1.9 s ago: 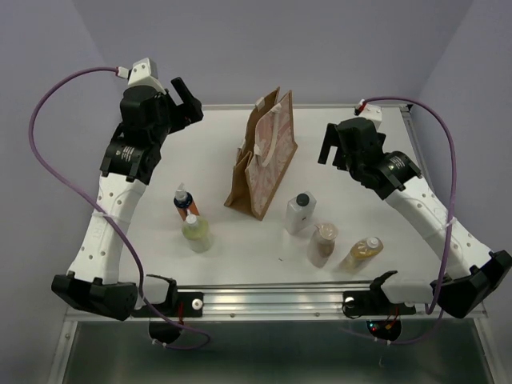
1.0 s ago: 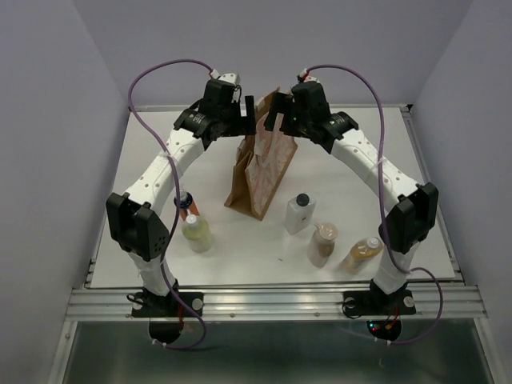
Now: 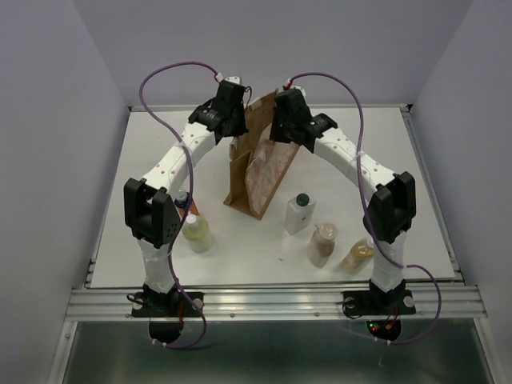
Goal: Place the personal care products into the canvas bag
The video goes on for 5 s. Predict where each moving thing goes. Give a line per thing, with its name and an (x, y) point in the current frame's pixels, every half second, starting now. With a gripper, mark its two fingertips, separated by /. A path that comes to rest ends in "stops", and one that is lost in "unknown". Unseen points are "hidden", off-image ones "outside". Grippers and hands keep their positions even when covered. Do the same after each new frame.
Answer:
brown and pink canvas bag: (260, 156) (254, 144) (246, 149) (246, 160) (242, 165) stops
beige pump bottle: (322, 245) (322, 245) (322, 245) (322, 245) (322, 245) (322, 245) (322, 245) (322, 245) (322, 245) (309, 223) (266, 163)
robot's left gripper: (239, 129)/(239, 129) (203, 119)/(203, 119) (182, 112)/(182, 112) (201, 133)/(203, 133) (204, 134)/(226, 130) (196, 128)/(224, 123) (195, 131)/(223, 125) (196, 134)/(223, 129) (196, 136)/(223, 130) stops
robot's right gripper: (274, 134)/(274, 134) (309, 142)/(309, 142) (311, 146)/(311, 146) (299, 158)/(302, 158) (280, 154)/(308, 150) (310, 160)/(341, 159) (315, 217)/(343, 214) (310, 242)/(337, 234) (319, 237)/(334, 233) (308, 219)/(324, 215) (274, 160)/(288, 155)

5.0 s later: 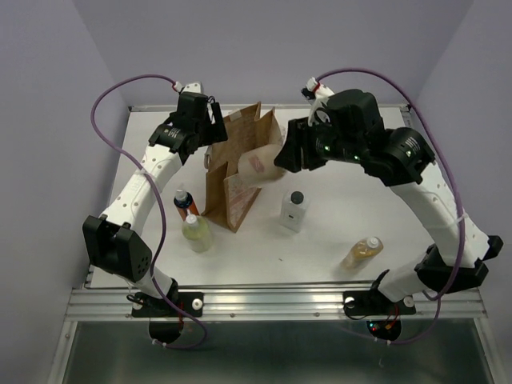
beige pump bottle: (266, 163) (245, 145) (240, 161) hidden hidden hidden hidden (236, 185) stops
robot's left gripper: (197, 138)/(222, 133) (206, 138)/(217, 136) (214, 137)/(214, 137) (217, 136)/(217, 136) (216, 138)/(216, 138) (214, 141)/(214, 141) (214, 140)/(214, 140) (218, 139)/(218, 139) stops
robot's right gripper: (274, 160)/(288, 155) (246, 135)/(261, 128) (232, 166)/(243, 157) (236, 180)/(245, 171) (238, 189)/(246, 179) (239, 190)/(248, 180) (236, 192)/(251, 177) (235, 185)/(254, 167) (228, 150)/(252, 130) (261, 155)/(291, 140) (302, 200)/(331, 187)

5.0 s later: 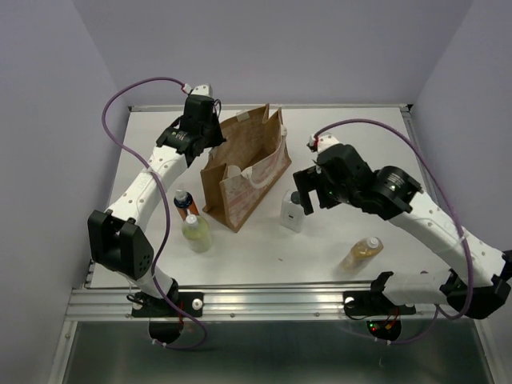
white bottle with dark cap: (294, 210) (294, 210) (295, 211) (283, 176) (259, 142) (254, 143) hidden hidden hidden hidden (246, 176)
robot's right gripper: (302, 200)/(331, 187) (294, 204)/(317, 188) (290, 212)/(299, 204) (285, 179)/(297, 170) (263, 137)/(275, 128) (251, 147)/(263, 139) (247, 154)/(258, 146) (248, 172)/(258, 164) (247, 180)/(257, 172) (247, 183)/(257, 176) (241, 175)/(262, 161)

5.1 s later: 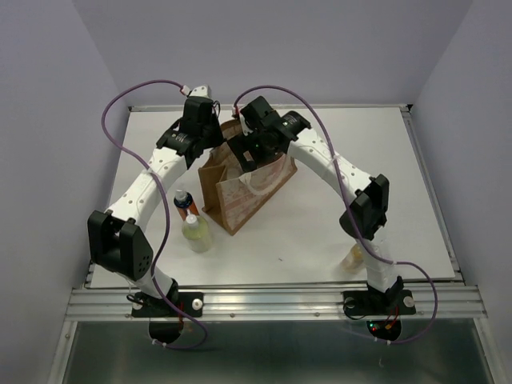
amber bottle with white cap: (362, 254) (362, 254) (362, 254) (362, 254) (362, 254) (361, 253) (360, 251) (357, 240) (346, 190) (313, 126) (267, 112)
robot's right gripper: (242, 170)/(265, 156) (257, 124)/(288, 113) (326, 165)/(359, 173) (329, 214)/(359, 228) (352, 206)/(380, 223) (358, 227)/(387, 243) (353, 241)/(378, 254) (354, 238)/(374, 245) (344, 184)/(363, 186) (315, 120)/(331, 116) (260, 105)/(272, 97)

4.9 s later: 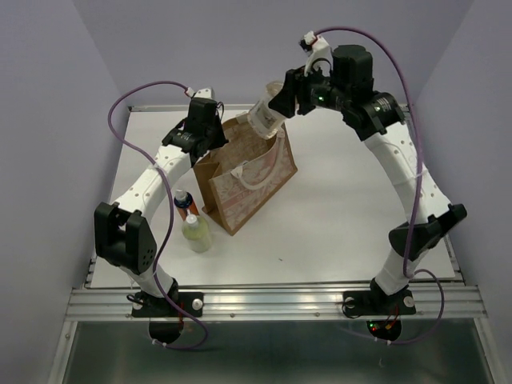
amber bottle with white cap: (270, 110) (254, 124) (262, 134) (261, 149) hidden hidden (259, 167) stops
robot's right gripper: (267, 103)/(280, 96) (248, 118)/(260, 110) (254, 133)/(267, 125) (251, 150)/(263, 142) (249, 162)/(260, 154) (250, 170)/(260, 161) (251, 171)/(263, 161) (246, 149)/(266, 134) (225, 166)/(236, 139) (212, 244)/(216, 214) (194, 240)/(203, 212)

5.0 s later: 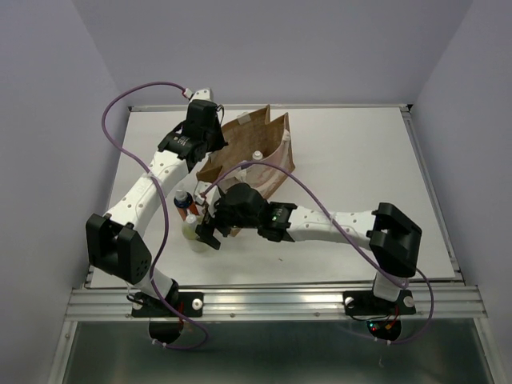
pale green pump bottle: (197, 233) (197, 233) (197, 233) (198, 233) (217, 206) (237, 164) (251, 134) (266, 122) (273, 123) (278, 145) (276, 144)
robot's right gripper: (195, 240)/(204, 212) (186, 241)/(196, 215) (182, 234)/(189, 215) (184, 229)/(187, 220) (207, 224)/(210, 213) (228, 145)/(237, 135) (237, 112)/(246, 105) (256, 100)/(265, 94) (264, 99)/(273, 94) (269, 128)/(277, 123) (270, 127)/(279, 123)

